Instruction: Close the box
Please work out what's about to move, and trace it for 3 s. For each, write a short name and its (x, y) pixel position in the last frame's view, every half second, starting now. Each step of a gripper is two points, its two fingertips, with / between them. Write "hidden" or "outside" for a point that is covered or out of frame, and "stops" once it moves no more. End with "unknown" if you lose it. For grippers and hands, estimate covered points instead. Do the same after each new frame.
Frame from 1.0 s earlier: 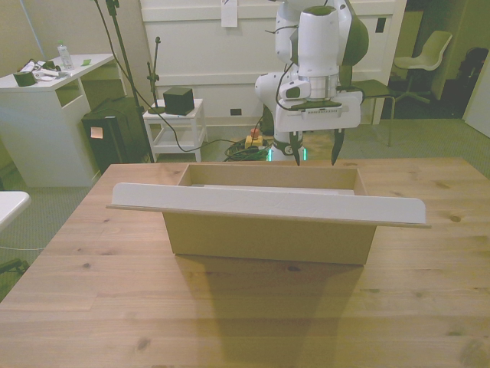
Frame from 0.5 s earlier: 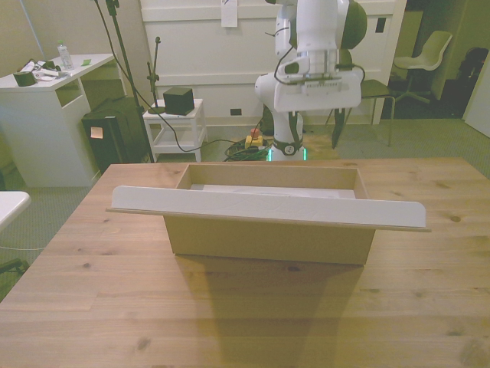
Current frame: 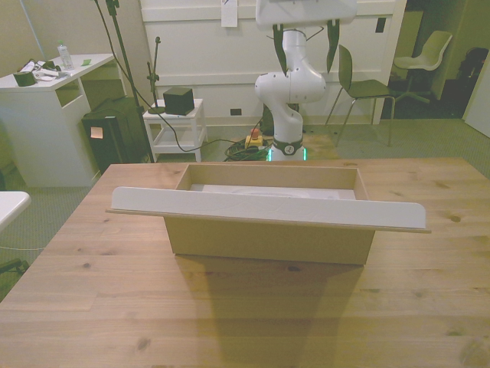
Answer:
brown cardboard box with hinged lid: (269, 213) (269, 213) (269, 213) (269, 213) (269, 213) (270, 202) (271, 186)
robot gripper: (286, 75)/(328, 74) (289, 38)/(348, 33) (261, 78)/(334, 75) (230, 163)/(307, 169) (209, 235)/(282, 249) (232, 209)/(298, 220) (269, 145)/(331, 149)

